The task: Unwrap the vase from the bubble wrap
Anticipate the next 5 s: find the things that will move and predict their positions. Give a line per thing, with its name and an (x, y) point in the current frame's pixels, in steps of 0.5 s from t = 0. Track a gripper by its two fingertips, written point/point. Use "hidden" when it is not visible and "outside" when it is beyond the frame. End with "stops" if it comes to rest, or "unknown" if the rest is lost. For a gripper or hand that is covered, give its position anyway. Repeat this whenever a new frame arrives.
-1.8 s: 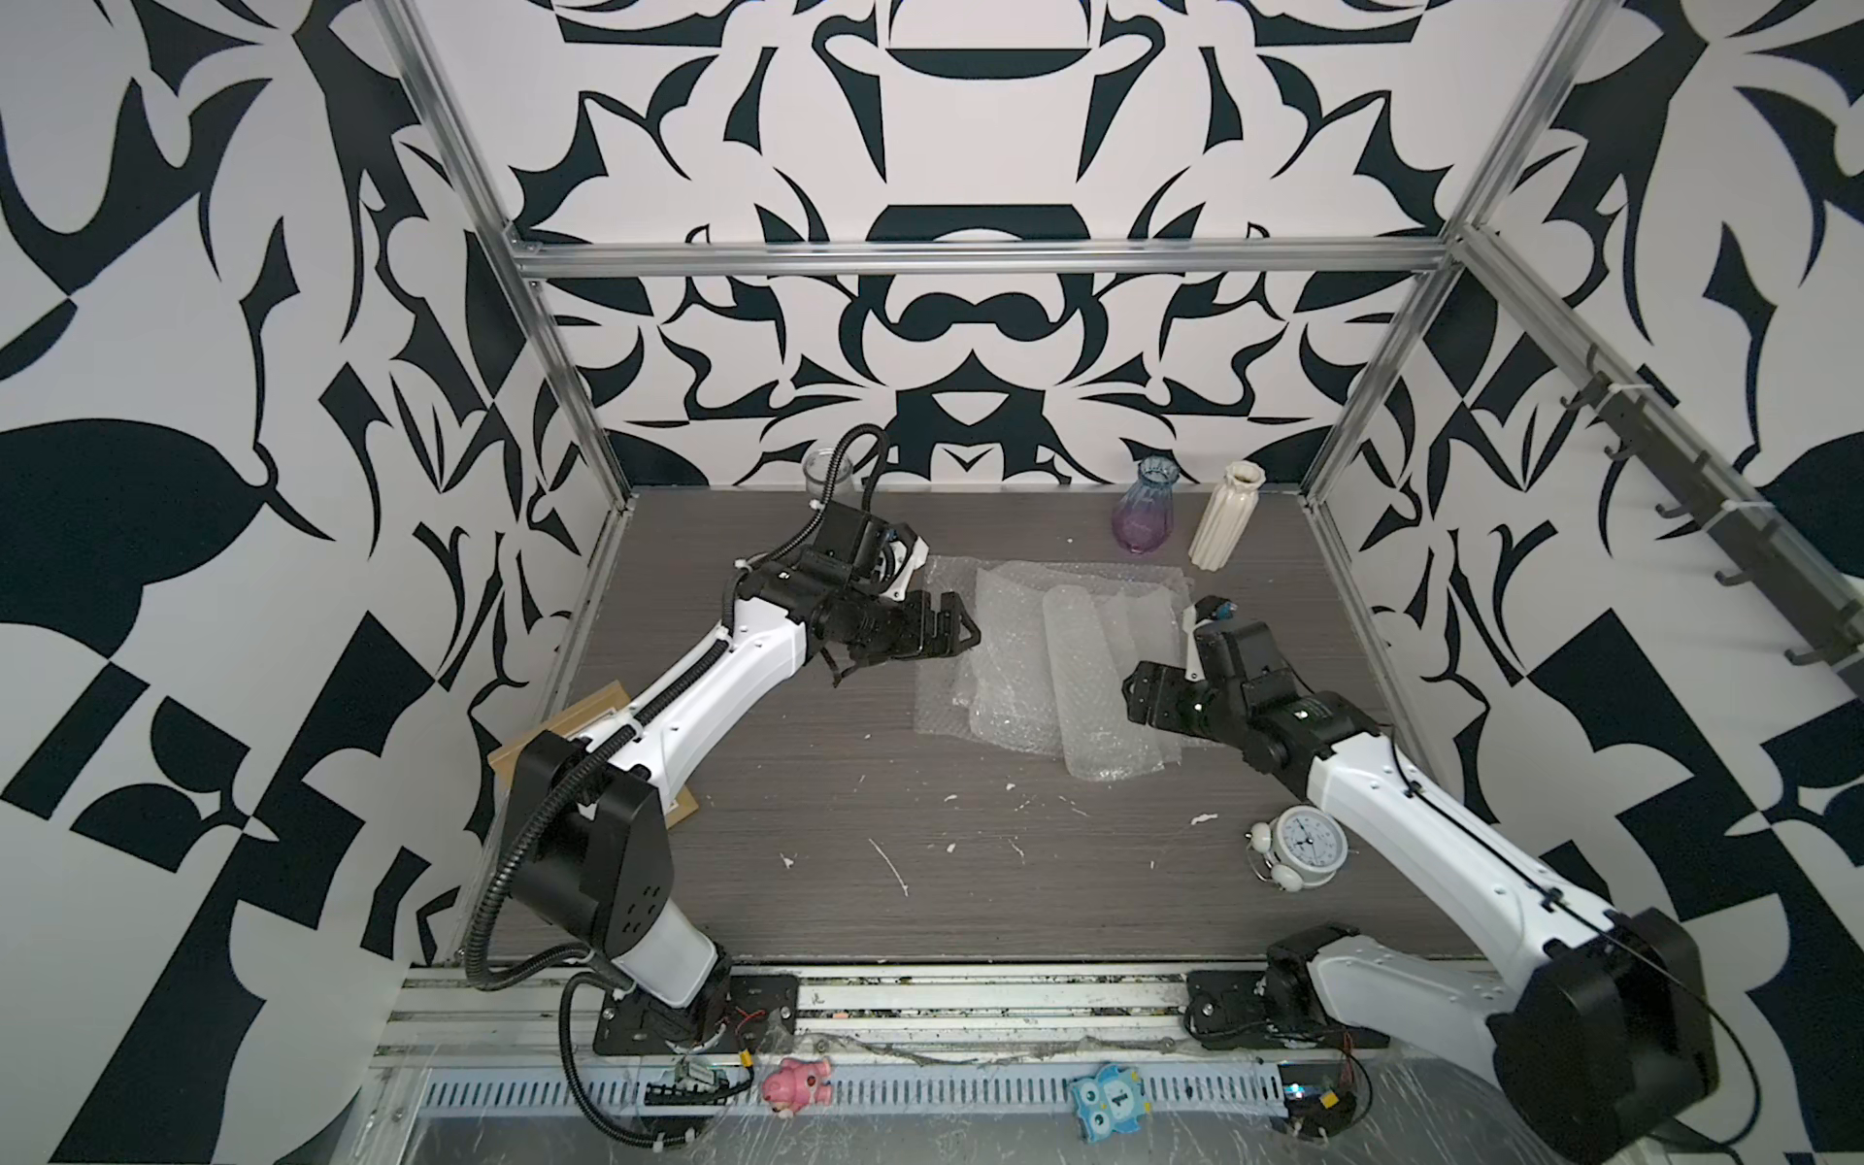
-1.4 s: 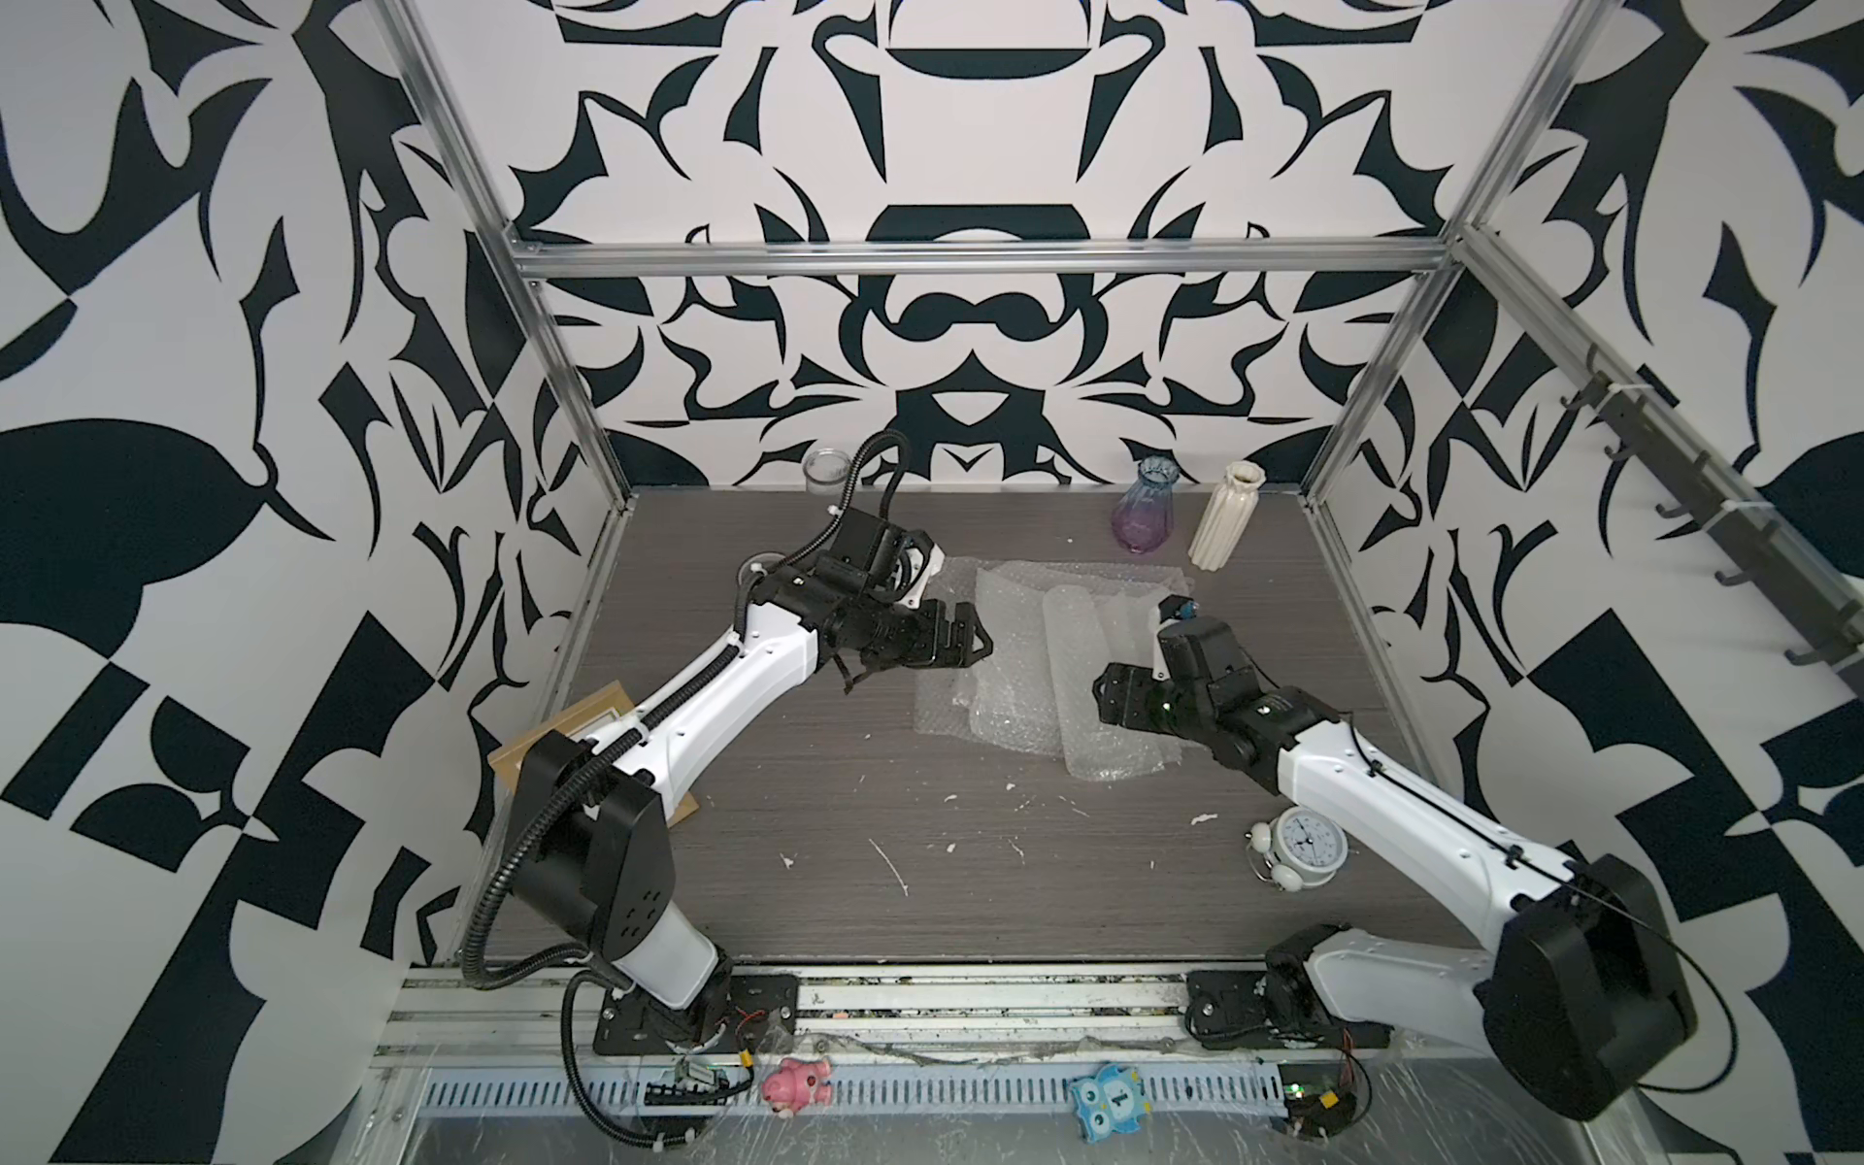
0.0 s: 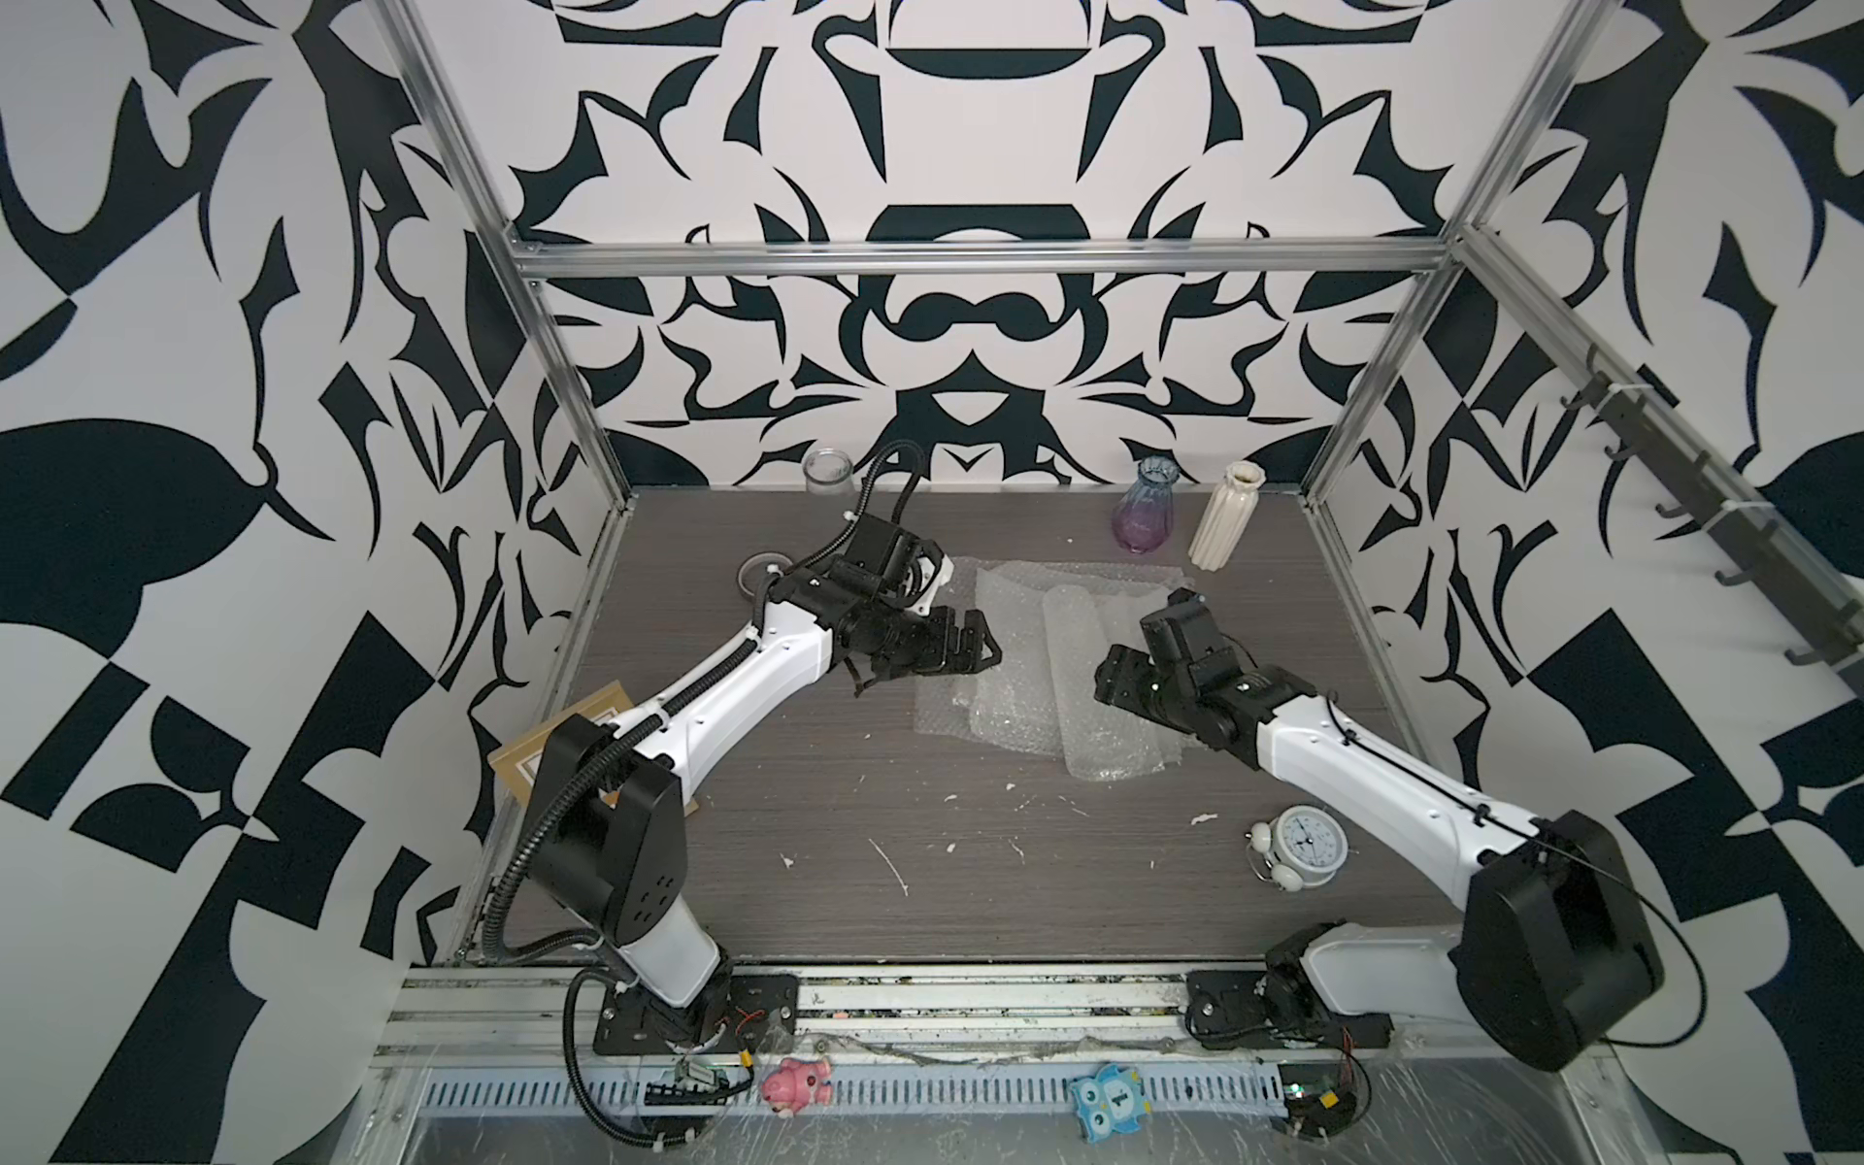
left gripper: (999, 661)/(993, 641) (997, 658)/(992, 639) (996, 655)/(990, 637) (989, 653)/(983, 632) (958, 633)/(954, 611) (933, 618)/(930, 595) (937, 617)/(935, 597) (946, 623)/(940, 603) (956, 630)/(951, 609) (966, 639)/(961, 618) (985, 665)/(983, 642)
right gripper: (1095, 696)/(1101, 670) (1084, 699)/(1087, 671) (1071, 703)/(1071, 674) (1047, 707)/(1046, 681) (990, 704)/(988, 678) (950, 692)/(947, 666) (1001, 655)/(998, 626) (1048, 666)/(1045, 637) (1073, 671)/(1073, 642) (1085, 675)/(1085, 646) (1094, 672)/(1094, 642)

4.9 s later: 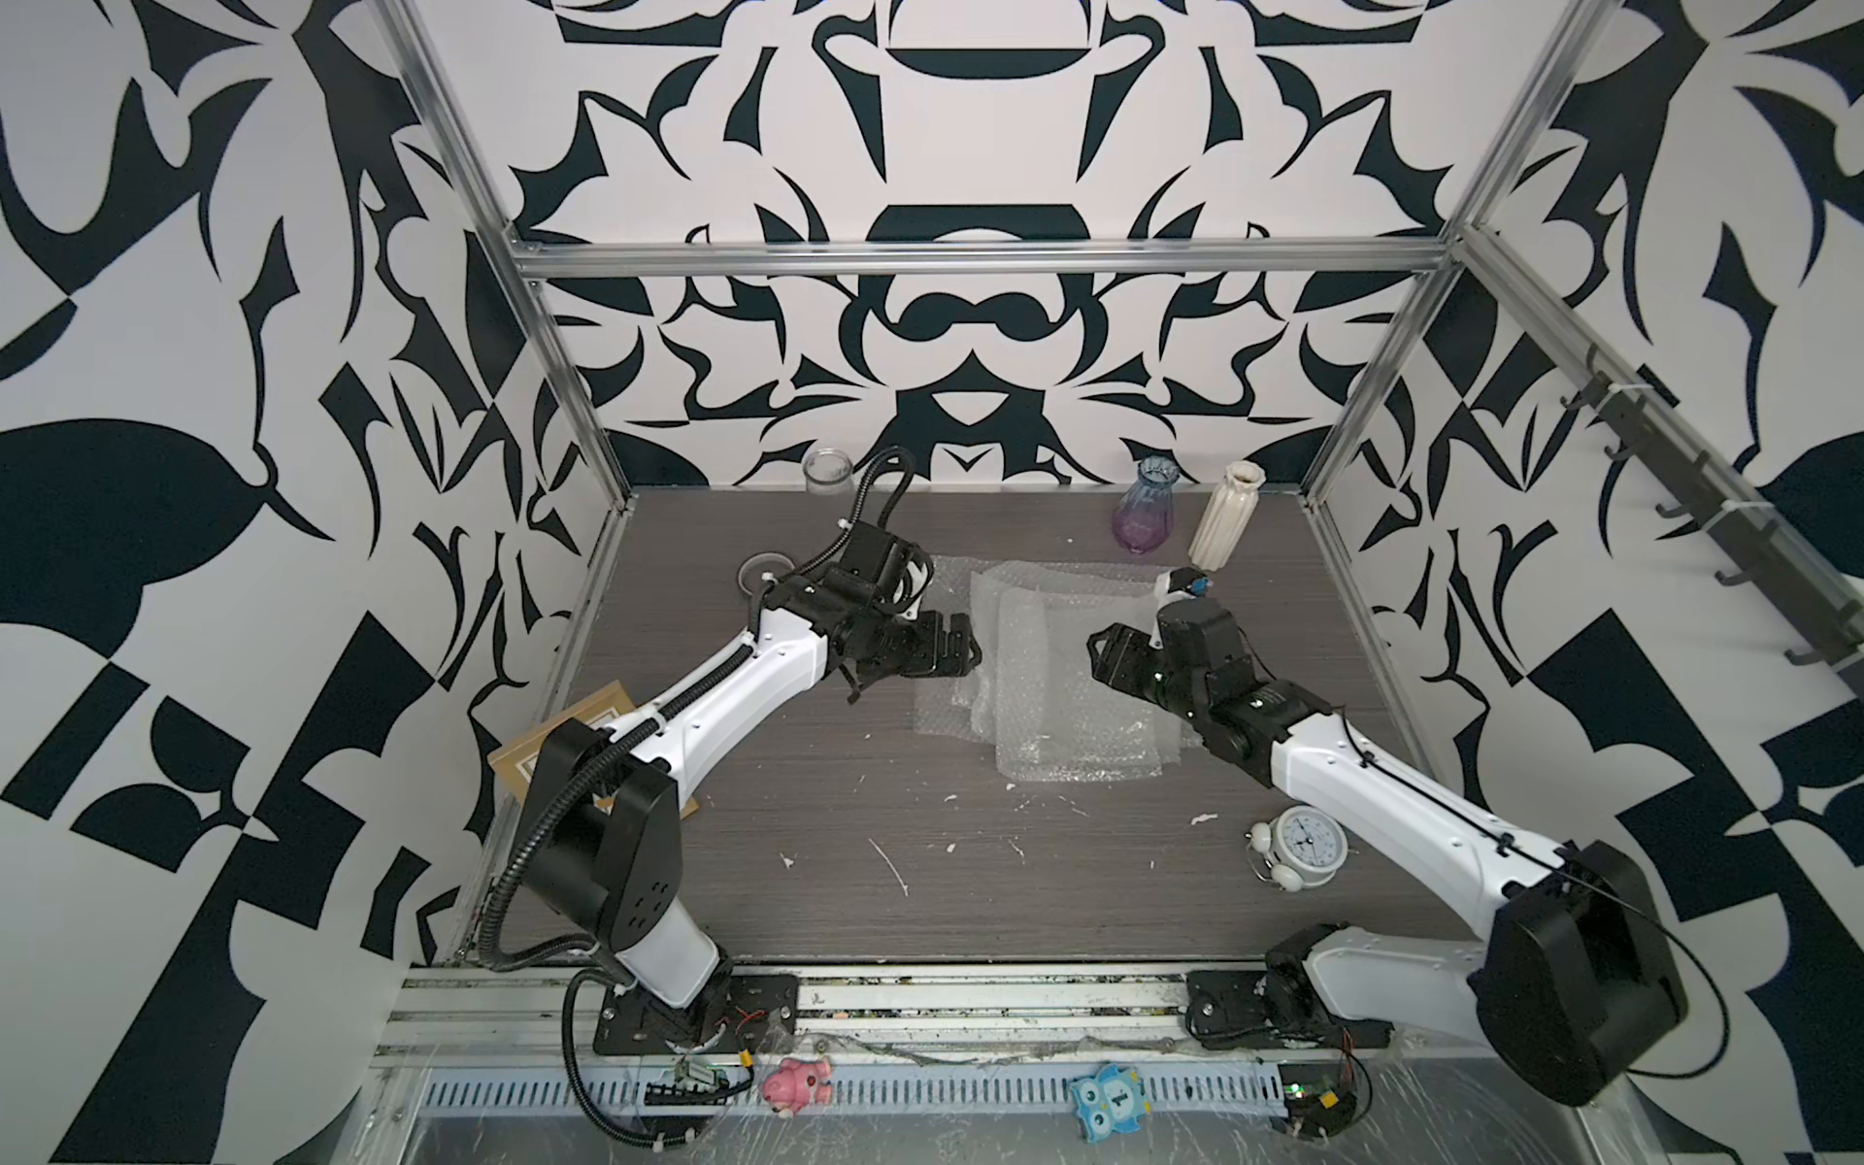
clear glass vase: (1084, 684) (1084, 684) (1084, 684) (1084, 684) (1078, 684) (1016, 682) (995, 679) stops
bubble wrap sheet: (1084, 684) (1084, 684) (1084, 684) (1084, 684) (1082, 684) (1053, 682) stops
left gripper: (979, 664)/(976, 641) (1029, 672)/(1028, 647) (1075, 677)/(1078, 648) (1108, 680)/(1114, 649) (1111, 683)/(1116, 652) (1023, 682)/(1024, 655) (972, 675)/(969, 651) (954, 659)/(953, 636) stops
right gripper: (1092, 670)/(1092, 641) (1109, 684)/(1109, 653) (1124, 700)/(1124, 668) (1139, 712)/(1139, 680) (1149, 716)/(1149, 683) (1146, 716)/(1146, 684) (1105, 707)/(1100, 677) (1022, 663)/(1019, 637) (970, 632)/(970, 609) stops

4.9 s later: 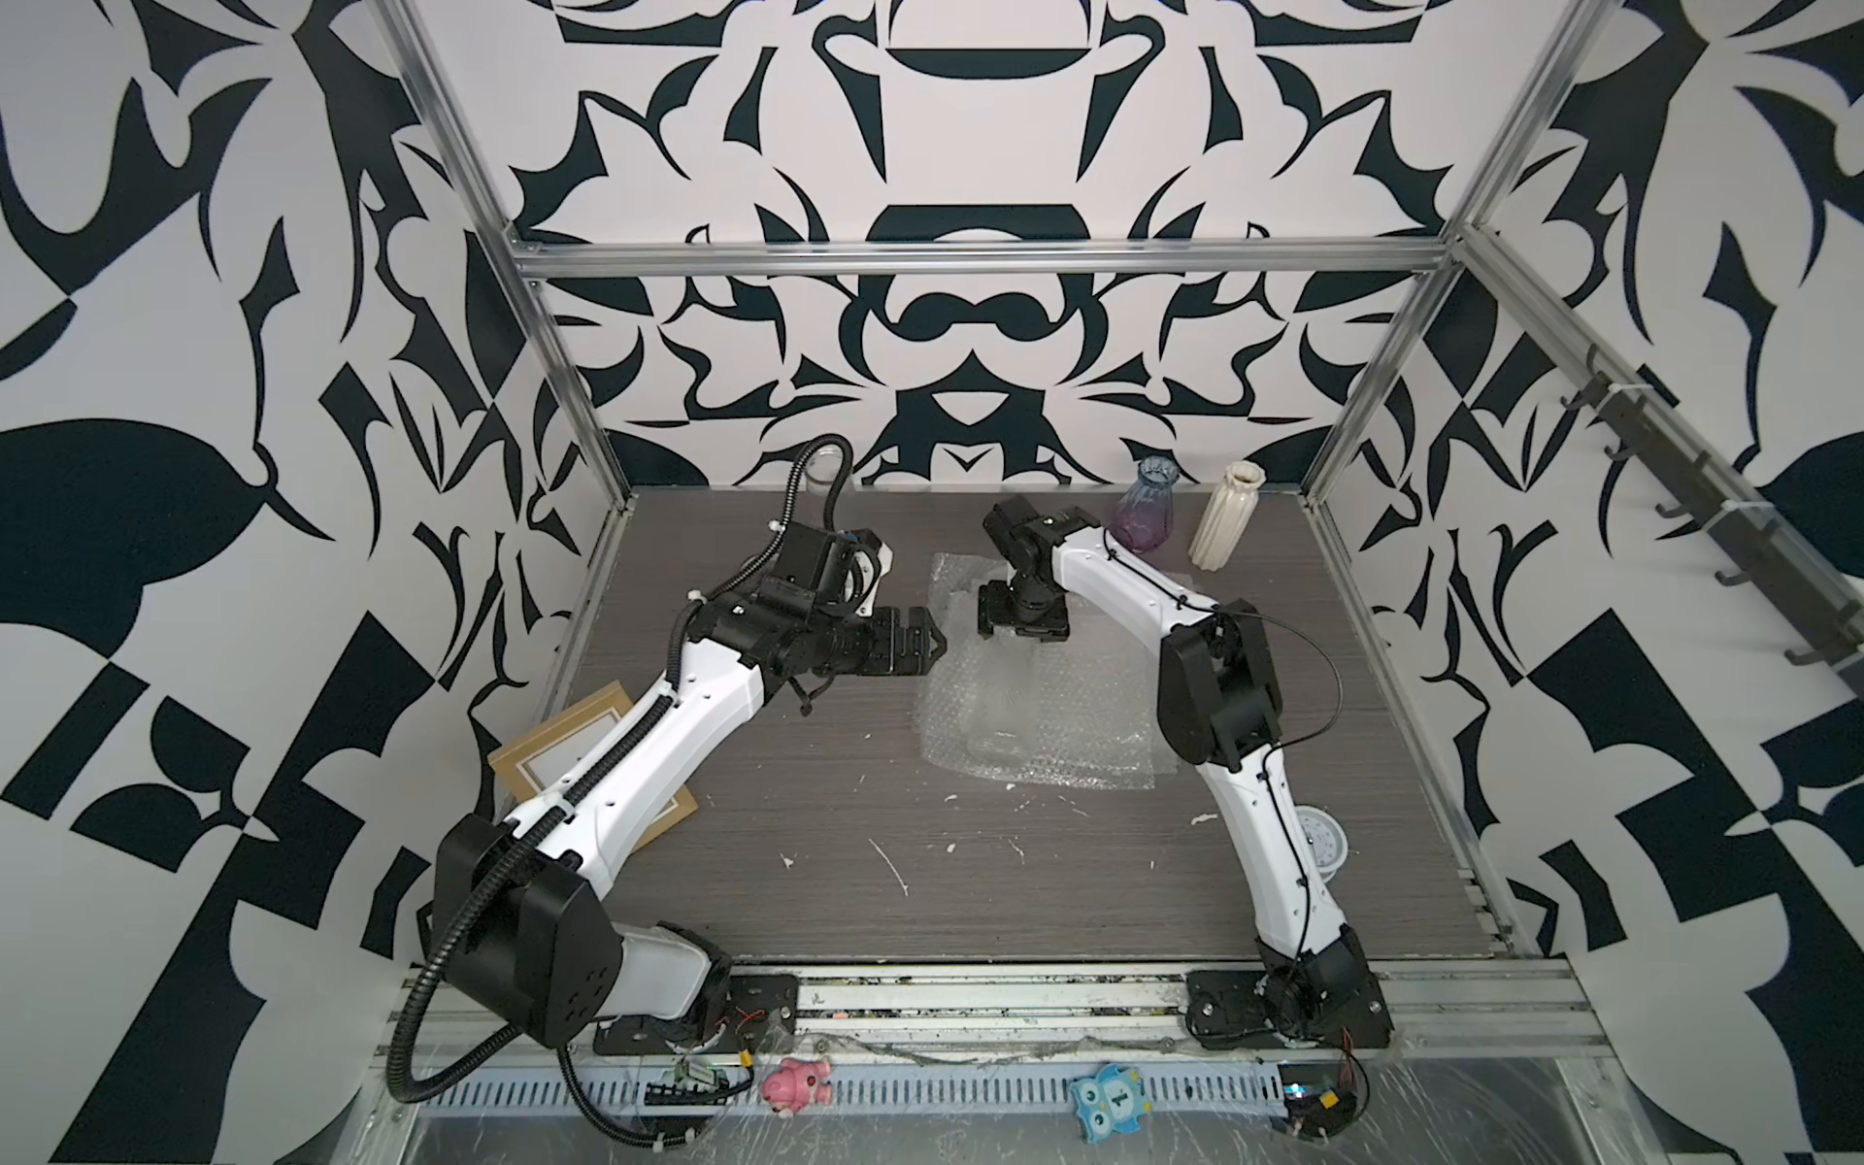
clear glass vase: (999, 679) (1008, 682) (1016, 708) (1023, 710) (1030, 712) (996, 694) (901, 645) (877, 625) (869, 613) stops
left gripper: (944, 655)/(944, 632) (935, 644)/(935, 620) (923, 638)/(920, 615) (914, 631)/(910, 609) (905, 624)/(900, 603) (874, 616)/(868, 593) (811, 605)/(802, 577) (801, 604)/(792, 575) (805, 605)/(796, 576) (808, 617)/(800, 588) (811, 647)/(805, 615)
right gripper: (982, 632)/(982, 612) (993, 629)/(993, 606) (984, 641)/(984, 615) (1000, 660)/(997, 627) (1016, 679)/(1009, 639) (982, 670)/(972, 628) (875, 619)/(861, 583) (843, 603)/(829, 569) (829, 596)/(817, 563) (864, 595)/(852, 558) (971, 605)/(959, 555)

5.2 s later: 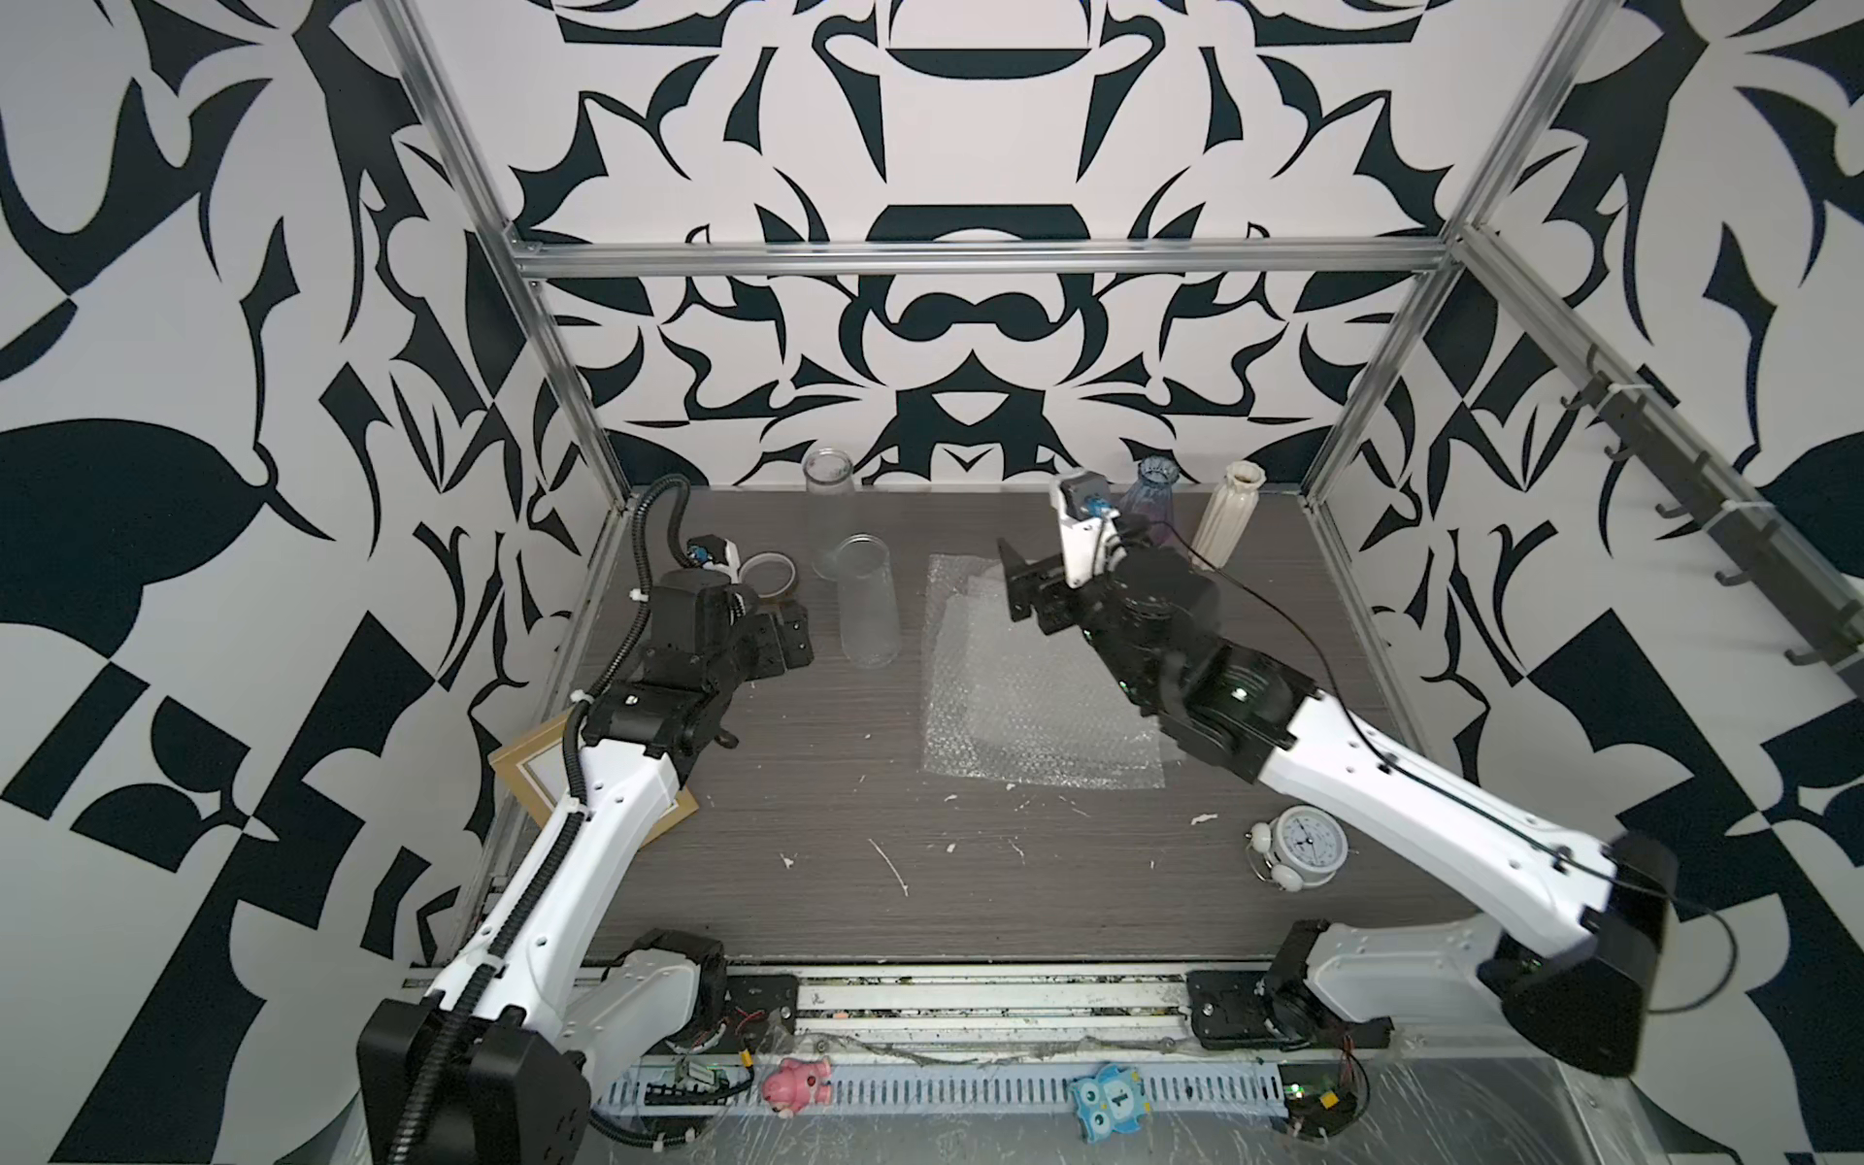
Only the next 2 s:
left gripper: (813, 658)/(807, 626) (806, 704)/(800, 670) (794, 718)/(788, 686) stops
right gripper: (1013, 609)/(1002, 553) (1147, 686)/(1148, 643) (1190, 729)/(1196, 692) (1178, 720)/(1183, 685) (1165, 722)/(1171, 687)

